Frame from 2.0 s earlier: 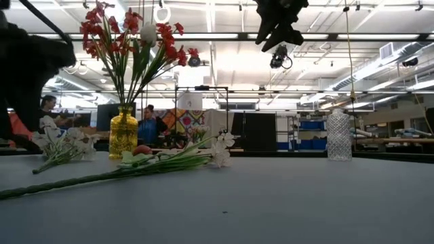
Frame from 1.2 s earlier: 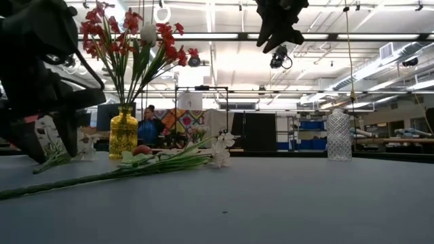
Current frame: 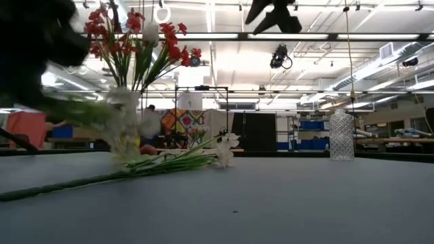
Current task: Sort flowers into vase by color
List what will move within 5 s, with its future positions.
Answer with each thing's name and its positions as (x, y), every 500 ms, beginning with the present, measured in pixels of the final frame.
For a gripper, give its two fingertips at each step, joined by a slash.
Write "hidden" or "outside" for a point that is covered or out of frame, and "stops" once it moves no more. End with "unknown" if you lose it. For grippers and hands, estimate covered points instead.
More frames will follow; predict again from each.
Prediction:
white flower bunch: (105, 119) (173, 5) (189, 4) (182, 2) (192, 7) (231, 21) (292, 30) (322, 40) (323, 58) (324, 73) (325, 79)
red tulip: (141, 160) (163, 186) (176, 191) stops
robot's left gripper: (32, 105)/(33, 104) (127, 0)/outside outside outside (197, 2)/outside (201, 6)/outside outside outside (194, 1)/outside (189, 22)/(192, 2) (169, 56)/(172, 41)
robot's right gripper: (247, 24)/(254, 35) outside/(279, 10) outside/(242, 4) outside outside (219, 28)/(219, 29) (302, 41)/(303, 41) (326, 39)/(327, 39) (324, 58)/(325, 58) (325, 78)/(329, 78) (330, 74)/(343, 77)

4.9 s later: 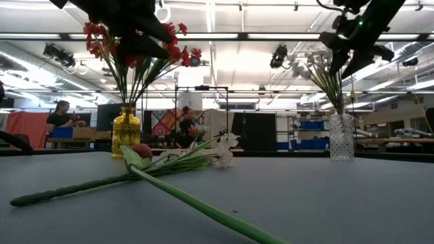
red tulip: hidden hidden hidden hidden hidden hidden (23, 159) (57, 140) (144, 38) (191, 11) (222, 4)
robot's left gripper: (170, 56)/(173, 41) (105, 96)/(112, 86) outside outside outside outside outside outside (134, 41)/(134, 41) outside outside
robot's right gripper: (330, 78)/(341, 80) (334, 25)/(345, 32) outside/(336, 9) outside/(327, 12) outside/(325, 10) outside/(323, 9) outside/(316, 7) outside/(317, 10) outside outside outside

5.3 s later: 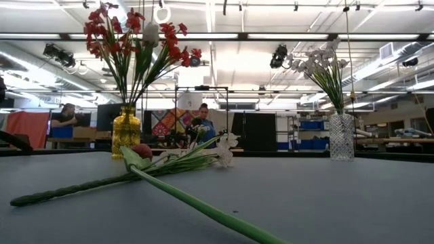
red tulip: (225, 3) (231, 2) hidden (325, 9) (329, 16) (337, 27) (332, 53) (332, 71) (334, 76) stops
robot's left gripper: outside outside outside outside outside outside outside outside outside (209, 17)/(211, 6) (178, 50)/(182, 40)
robot's right gripper: outside outside outside outside (330, 29)/(331, 30) (330, 32)/(331, 32) (324, 55)/(325, 55) (324, 73)/(327, 73) (323, 83)/(332, 85) (325, 57)/(335, 62) (348, 70)/(361, 76)

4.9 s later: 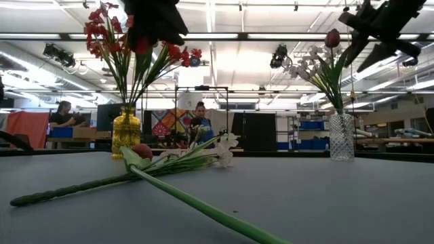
white flower bunch: (157, 168) (157, 168) (168, 167) (186, 164) (205, 162) (219, 160) (225, 161) stops
red tulip: (176, 191) (176, 191) (186, 180) (200, 186) (213, 191) (235, 135) (260, 37) (266, 19) (276, 13) (320, 10) (329, 22)
robot's left gripper: (183, 44)/(187, 34) (128, 105)/(138, 95) (124, 174)/(142, 165) (161, 168)/(177, 157) (176, 173)/(189, 163) (207, 123)/(208, 122) (266, 1)/outside outside (261, 7)/outside (249, 10)/outside (249, 11)/outside
robot's right gripper: (345, 67)/(357, 72) (359, 71)/(374, 78) (360, 61)/(373, 72) (359, 53)/(368, 66) (365, 48)/(372, 62) (346, 34)/(350, 47) outside/(294, 8) outside/(259, 18) (262, 20)/(262, 22) (316, 23)/(316, 23) (320, 36)/(321, 36)

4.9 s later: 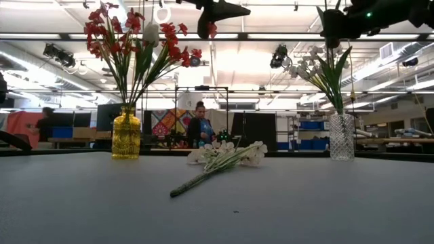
white flower bunch: (225, 161) (225, 161) (225, 161) (225, 161) (225, 161) (225, 161) (225, 161) (224, 161) (222, 161) (250, 82) (278, 3)
red tulip: (329, 22) (328, 23) (324, 37) (327, 54) (335, 76) (334, 76) (330, 77) (327, 77) stops
robot's left gripper: (249, 11)/outside (249, 12)/outside (249, 13)/outside (248, 14)/outside (248, 15)/outside (233, 44)/(240, 32) (223, 69)/(234, 56) (209, 149)/(233, 138) (203, 186)/(216, 183) (246, 121)/(247, 120) outside
robot's right gripper: (320, 35)/(321, 35) (320, 33)/(320, 33) (312, 39)/(312, 39) (320, 57)/(321, 57) (332, 81)/(335, 81) (325, 81)/(332, 82) (318, 48)/(331, 59) (316, 29)/(322, 47) (320, 26)/(323, 40) outside outside

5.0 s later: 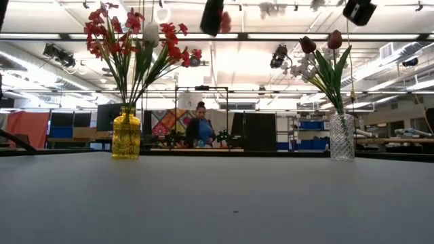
white flower bunch: (278, 3) hidden hidden (297, 1) (315, 21) (343, 24) (359, 33) (354, 33) (344, 37) (338, 48) (335, 62)
red tulip: (336, 75) (336, 75) (336, 75) (336, 75) (336, 75) (336, 75) (335, 77) (333, 77) (332, 77) (330, 77) (328, 78)
robot's left gripper: outside outside outside outside outside (239, 2)/outside (238, 13)/outside (236, 18)/(247, 3) stops
robot's right gripper: outside outside outside outside (302, 23)/(302, 24) (324, 35)/(325, 35) (353, 51)/(354, 51) (344, 43)/(345, 43) (333, 55)/(334, 55) (334, 73)/(335, 72) (333, 85)/(334, 85)

